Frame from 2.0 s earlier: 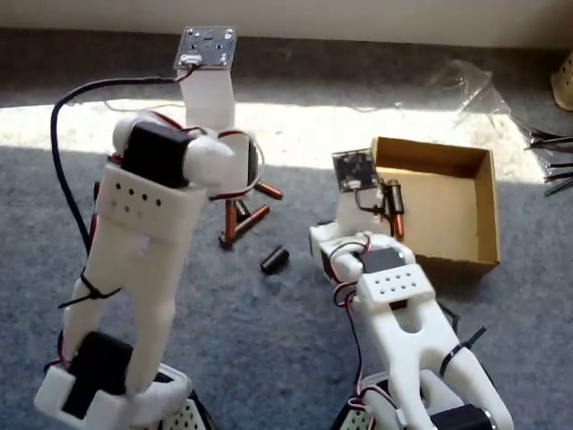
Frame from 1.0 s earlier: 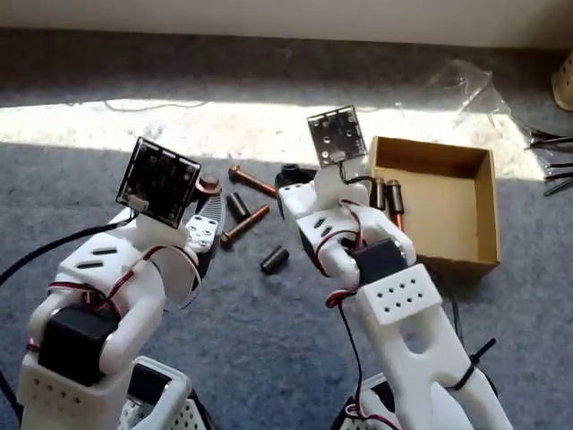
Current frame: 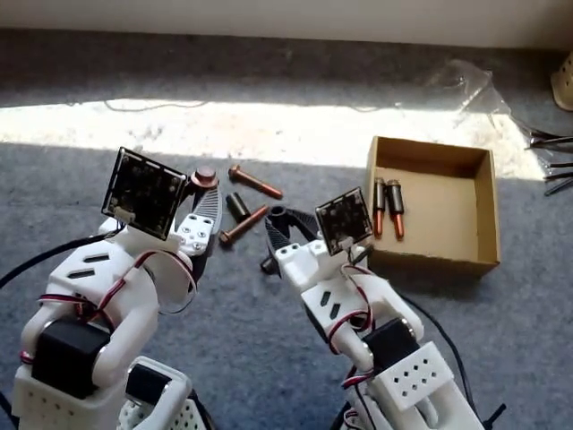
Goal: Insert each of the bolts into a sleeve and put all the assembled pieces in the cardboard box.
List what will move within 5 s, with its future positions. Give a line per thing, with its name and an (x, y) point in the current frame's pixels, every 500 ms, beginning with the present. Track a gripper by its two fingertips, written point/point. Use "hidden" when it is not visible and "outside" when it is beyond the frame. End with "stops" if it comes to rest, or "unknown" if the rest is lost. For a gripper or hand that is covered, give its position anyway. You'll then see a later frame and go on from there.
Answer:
copper bolt: (207, 185) (215, 177) (224, 169) (233, 161) (244, 161) (249, 167) (251, 170) (249, 171) (246, 172) (246, 176) (250, 179)
left gripper: (197, 179)/(216, 181) (205, 168)/(224, 169) (214, 157)/(234, 158) (224, 144)/(245, 146) (234, 142)/(255, 144) (239, 150)/(260, 152) (241, 153)/(262, 156) (240, 154)/(260, 156) (237, 156)/(257, 158) (237, 159)/(258, 161) (240, 164)/(261, 165)
right gripper: (268, 219)/(288, 212) (265, 220)/(284, 212) (262, 220)/(281, 211) stops

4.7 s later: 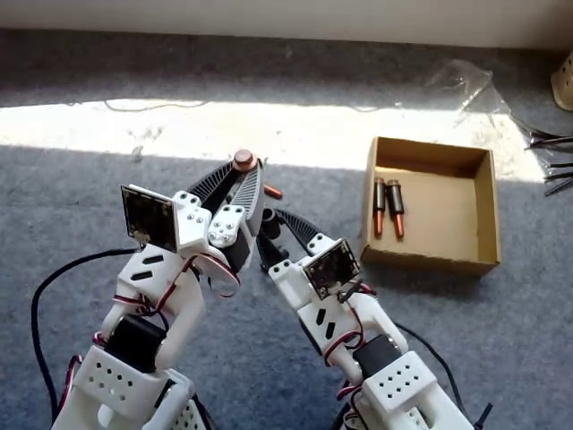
copper bolt: (247, 177) (252, 181) (256, 186) (259, 193) (261, 200) (266, 212) (273, 229) (273, 226) (272, 225) (342, 209) (410, 182)
black sleeve: (269, 223) (269, 224) (269, 224) (269, 224) (269, 225) (269, 225) (272, 226) (272, 225) (272, 224) (343, 209) (411, 179)
left gripper: (237, 161)/(259, 162) (242, 165)/(263, 167) (246, 170)/(267, 172) (248, 178)/(269, 180) (251, 185)/(270, 187) (254, 192)/(276, 196) (248, 186)/(281, 191) (222, 176)/(258, 179) (160, 162)/(167, 164) (128, 175)/(136, 176) (137, 193)/(143, 194)
right gripper: (258, 224)/(278, 212) (258, 224)/(278, 212) (258, 224)/(278, 213) (258, 224)/(278, 213) (259, 225)/(278, 214) (259, 225)/(279, 214) (261, 224)/(282, 214) (261, 223)/(281, 212) (261, 223)/(281, 212) (332, 206)/(352, 201) (400, 175)/(421, 175)

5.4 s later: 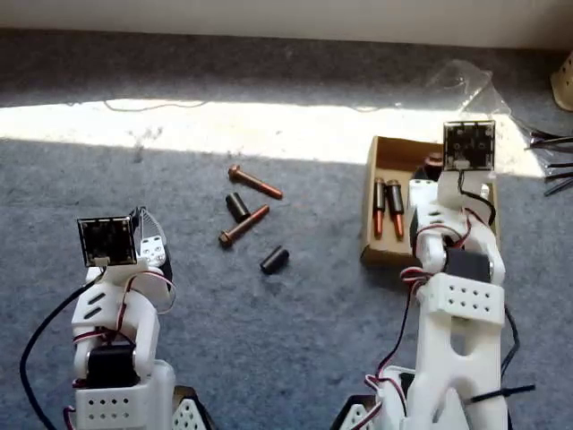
copper bolt: (431, 181) hidden hidden hidden hidden hidden (409, 200) stops
black sleeve: (432, 174) hidden hidden hidden hidden hidden (408, 192) stops
left gripper: (137, 208)/(143, 209) (137, 208)/(143, 209) (138, 211)/(144, 211) (138, 211)/(144, 211) (128, 212)/(135, 212) (120, 213)/(127, 213) (115, 214)/(121, 214) stops
right gripper: (422, 171)/(441, 172) (415, 190)/(432, 190) (401, 193)/(417, 192) (400, 193)/(423, 191) (360, 201)/(380, 195) (327, 219)/(340, 209) (302, 254)/(304, 238) (284, 279)/(276, 260) (281, 277)/(271, 258) (280, 271)/(269, 251) (280, 268)/(269, 250)

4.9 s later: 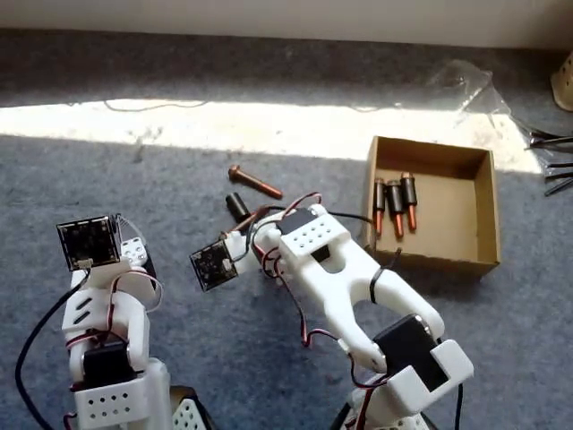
right gripper: (280, 268)/(269, 250) (279, 267)/(269, 253) (277, 266)/(272, 251) (275, 265)/(275, 249) (279, 257)/(289, 242) (283, 254)/(303, 237) (273, 264)/(294, 242) (268, 264)/(284, 241) (269, 265)/(281, 247) (269, 263)/(279, 249) (266, 244)/(279, 230)

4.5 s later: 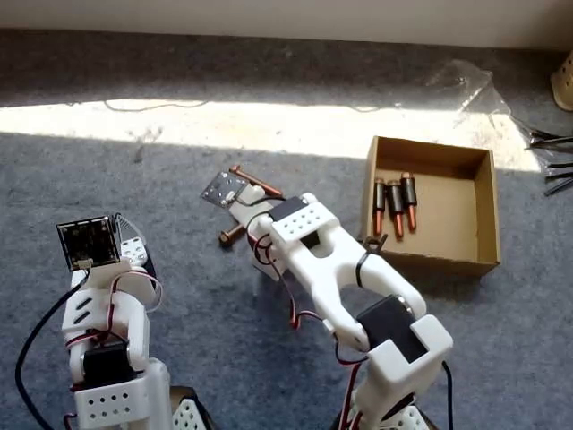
left gripper: (113, 215)/(119, 215) (112, 214)/(119, 214) (112, 212)/(119, 212) (114, 211)/(121, 211) (116, 210)/(123, 210) (119, 210)/(125, 210) (148, 206)/(154, 207) (169, 194)/(176, 195) (181, 170)/(189, 171) (209, 187)/(216, 190) (227, 215)/(240, 226)
right gripper: (269, 263)/(279, 249) (266, 244)/(279, 230) (264, 224)/(278, 210) (274, 219)/(291, 207) (294, 224)/(313, 214) (314, 228)/(335, 221) (323, 227)/(344, 221) (321, 228)/(343, 224) stops

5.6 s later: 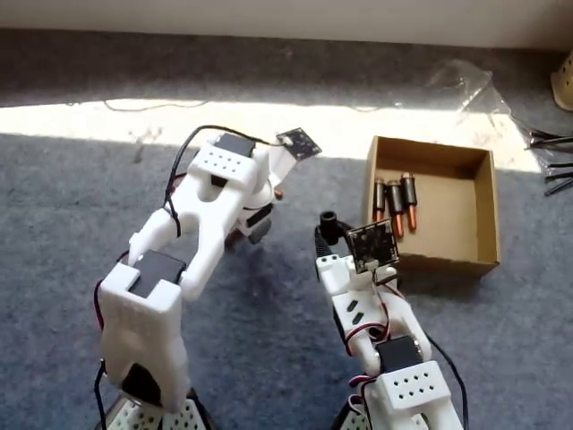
copper bolt: (244, 226) (244, 226) (245, 227) (247, 228) (234, 226) (217, 226) (196, 247) (203, 249) (205, 277) stops
left gripper: (228, 213)/(255, 241) (219, 220)/(241, 243) (223, 225)/(239, 242) (227, 229)/(236, 241) (216, 229)/(223, 239) (198, 228)/(203, 239) (177, 242)/(177, 254) (184, 244)/(184, 256) (189, 236)/(191, 259) (209, 232)/(217, 254) (205, 227)/(227, 236)

